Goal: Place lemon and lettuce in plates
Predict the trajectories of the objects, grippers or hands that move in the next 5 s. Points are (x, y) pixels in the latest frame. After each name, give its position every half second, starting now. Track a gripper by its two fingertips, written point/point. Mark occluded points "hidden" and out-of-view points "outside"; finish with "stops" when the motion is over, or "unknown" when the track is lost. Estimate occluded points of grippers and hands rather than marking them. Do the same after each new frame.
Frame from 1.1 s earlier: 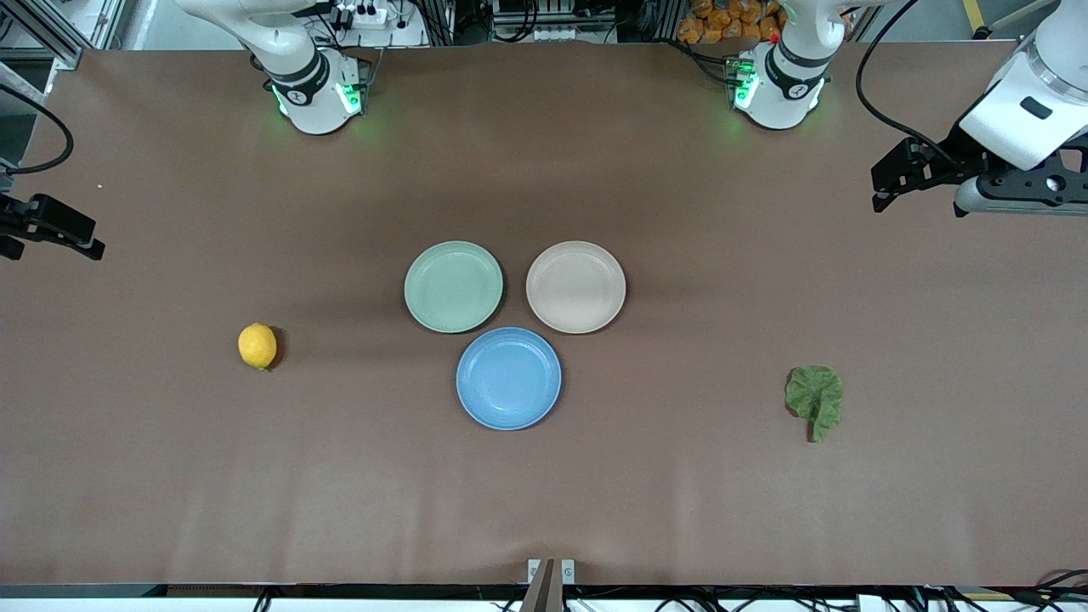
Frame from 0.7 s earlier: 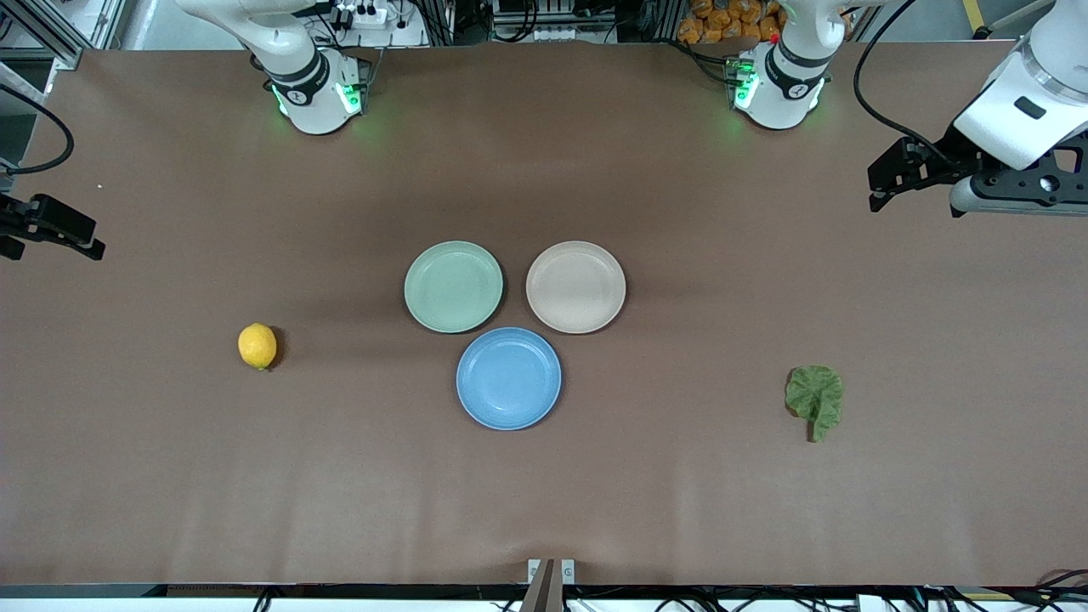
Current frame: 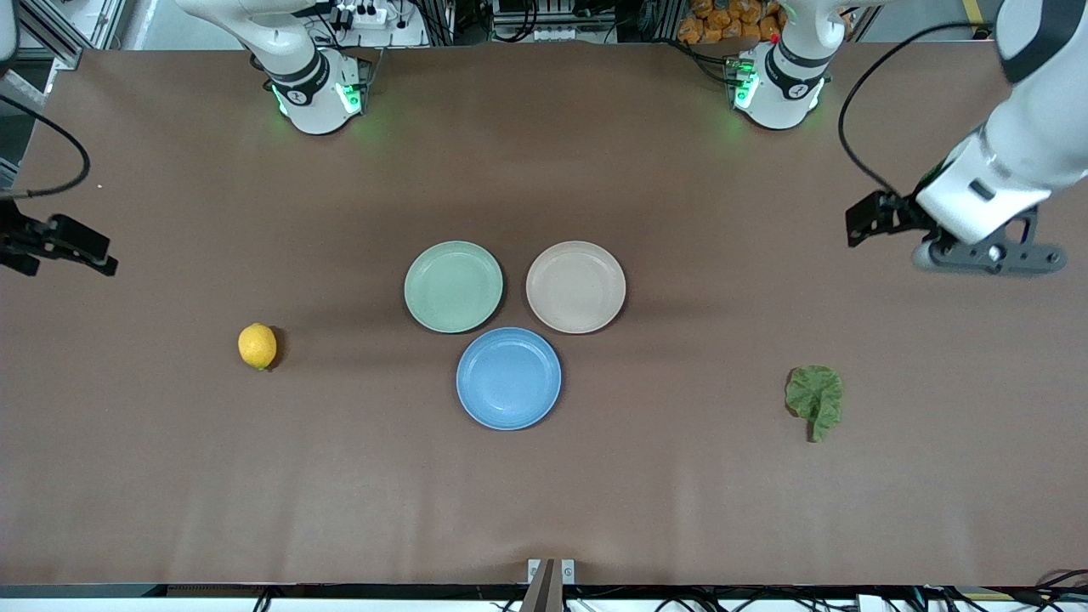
yellow lemon: (257, 345) (257, 345) (257, 345) (257, 345) (257, 345) (257, 346) (258, 347) (268, 349) (344, 357) (437, 362) (483, 382)
robot's left gripper: (852, 242)/(920, 246) (833, 303)/(895, 307) (821, 351)/(877, 363) (798, 370)/(845, 389) (793, 379)/(837, 400) (791, 387)/(833, 409) (799, 395)/(827, 410) (816, 408)/(818, 409) (813, 407)/(815, 408) (741, 372)/(743, 372) (643, 326)/(645, 326)
robot's right gripper: (40, 268)/(111, 268) (94, 306)/(157, 304) (146, 329)/(202, 323) (183, 347)/(234, 341) (216, 352)/(262, 347) (238, 355)/(281, 349) (245, 356)/(274, 352) (256, 357)/(286, 354) (334, 362)/(364, 362) (431, 367)/(461, 369) (477, 388)/(505, 389)

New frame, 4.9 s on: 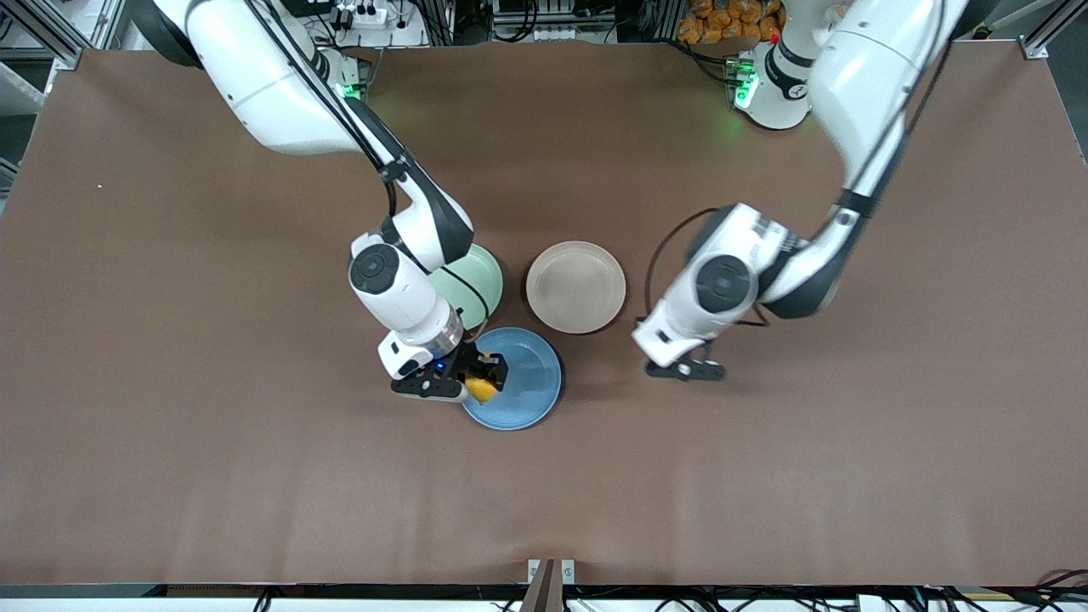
robot's left gripper: (661, 336)/(663, 337) (605, 301)/(607, 301) (572, 276)/(582, 276) (559, 288)/(601, 288) (621, 347)/(670, 338) (695, 379)/(745, 369) (754, 366)/(807, 358) (782, 307)/(834, 301) (799, 288)/(854, 284) (845, 268)/(911, 264) (867, 205)/(939, 205)
robot's right gripper: (472, 385)/(500, 387) (479, 389)/(507, 391) (471, 391)/(512, 394) (442, 378)/(486, 389) (360, 369)/(409, 374) (272, 346)/(323, 347) (172, 332)/(227, 328) (104, 288)/(165, 285) (62, 253)/(130, 250) (37, 238)/(110, 240) (26, 239)/(100, 242)

